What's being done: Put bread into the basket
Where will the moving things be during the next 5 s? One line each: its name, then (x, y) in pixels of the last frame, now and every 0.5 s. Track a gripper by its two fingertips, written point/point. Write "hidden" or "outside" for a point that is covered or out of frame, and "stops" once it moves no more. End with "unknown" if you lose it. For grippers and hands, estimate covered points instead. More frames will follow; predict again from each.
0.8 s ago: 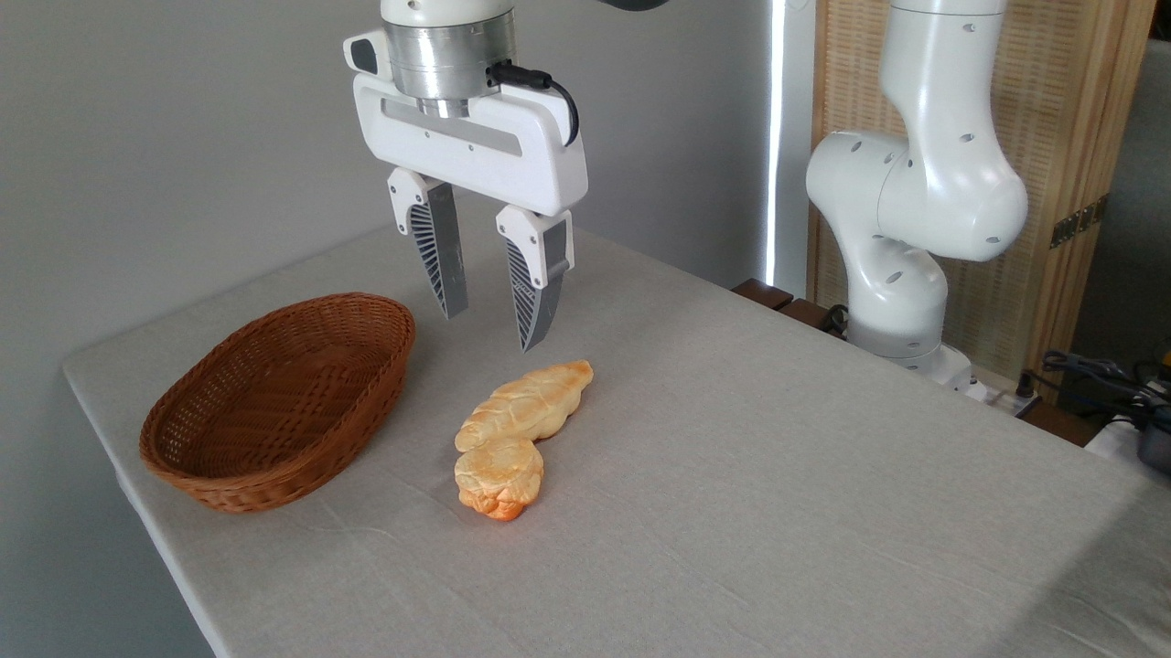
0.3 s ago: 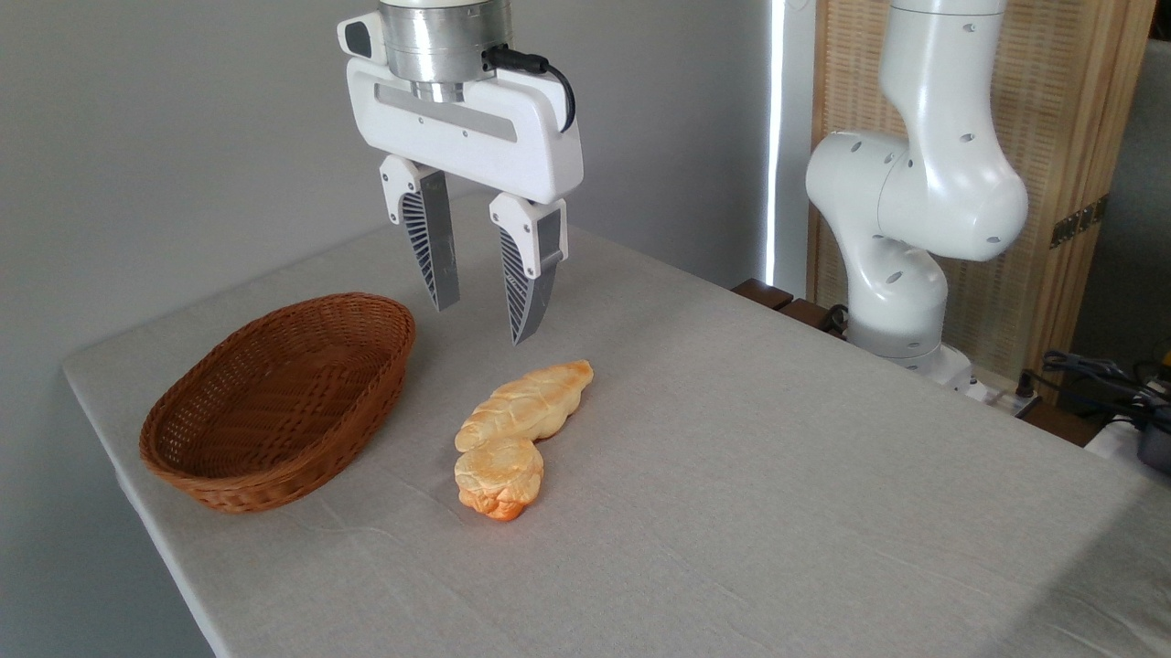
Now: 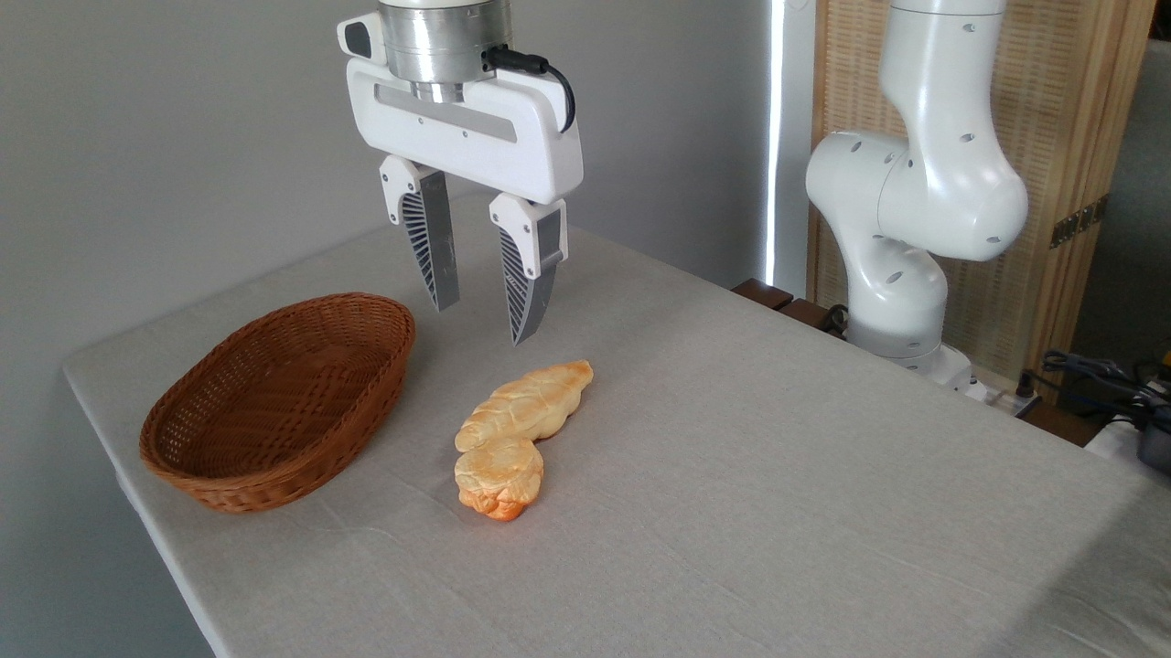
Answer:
round bread roll: (500, 479) (500, 479) (500, 479) (500, 479) (496, 479) (498, 479) (503, 480) (504, 481) (464, 456) (367, 396) (284, 355)
robot gripper: (441, 309)/(516, 344) (441, 313)/(516, 348) (442, 356)/(514, 392) (443, 408)/(513, 445) (443, 448)/(506, 486) (450, 462)/(511, 505) (458, 462)/(518, 508) (461, 464)/(512, 505) (427, 442)/(469, 478) (332, 383)/(373, 417) (251, 344)/(291, 375)

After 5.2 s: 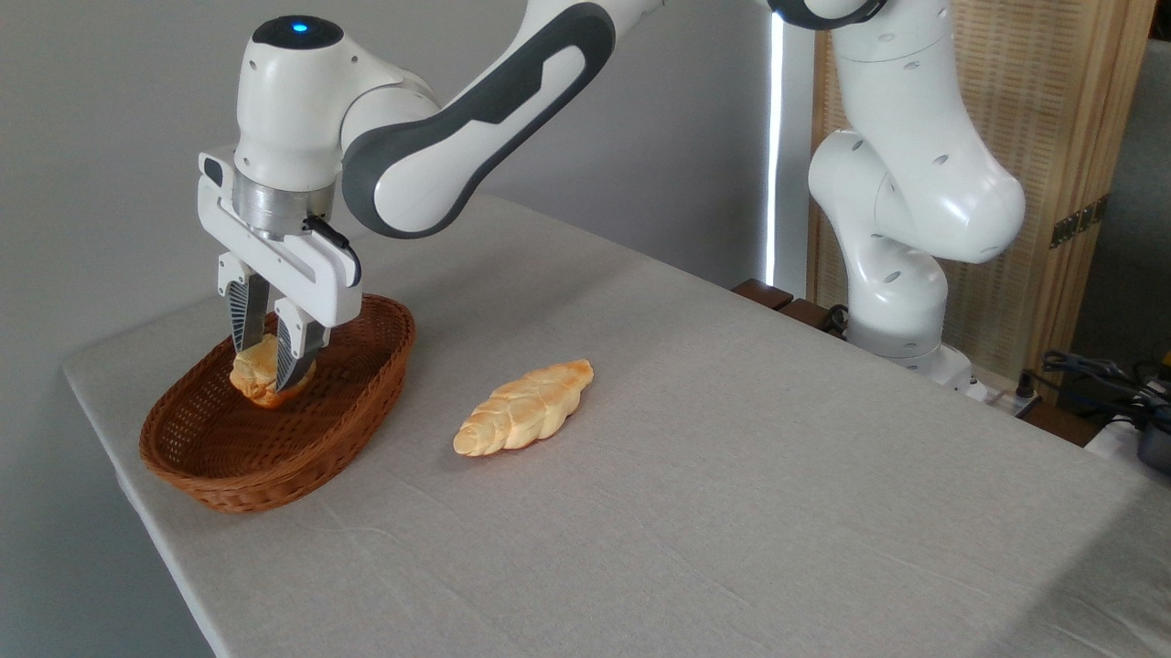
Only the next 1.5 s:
round bread roll: (273, 369) (274, 390) stops
robot gripper: (240, 358)/(280, 389) (224, 344)/(273, 387) (290, 333)/(347, 377) (411, 324)/(473, 362)

